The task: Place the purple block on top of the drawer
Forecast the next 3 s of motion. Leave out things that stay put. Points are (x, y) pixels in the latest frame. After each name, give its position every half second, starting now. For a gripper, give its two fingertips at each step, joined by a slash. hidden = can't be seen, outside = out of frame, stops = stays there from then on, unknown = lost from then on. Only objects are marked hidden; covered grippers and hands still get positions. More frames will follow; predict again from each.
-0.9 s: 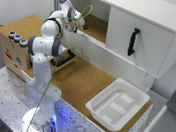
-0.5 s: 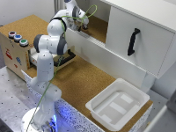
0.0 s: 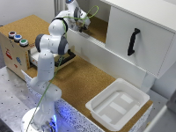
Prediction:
purple block: (85, 27) (85, 27) (83, 26) (81, 25) (71, 28) (61, 32) (54, 34)
gripper: (87, 25)/(80, 22) (86, 25)/(82, 23) (86, 24)/(83, 23) (82, 22)/(80, 21) (74, 25)/(72, 24) (66, 25)/(63, 25) (53, 27)/(49, 27)

